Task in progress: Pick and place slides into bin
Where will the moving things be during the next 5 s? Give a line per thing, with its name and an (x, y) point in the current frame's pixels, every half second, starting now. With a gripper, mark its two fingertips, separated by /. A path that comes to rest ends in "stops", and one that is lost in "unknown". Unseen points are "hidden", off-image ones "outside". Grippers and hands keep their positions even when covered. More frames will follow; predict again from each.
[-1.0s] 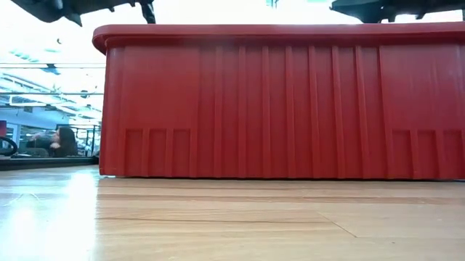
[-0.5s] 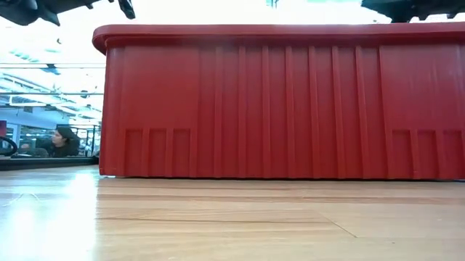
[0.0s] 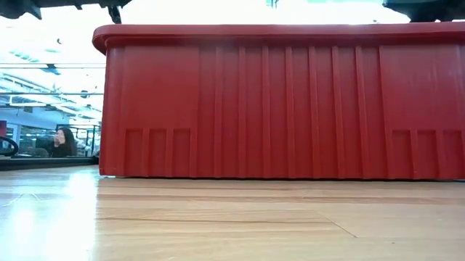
robot's left gripper: outside outside outside (141, 9)/(140, 8) stops

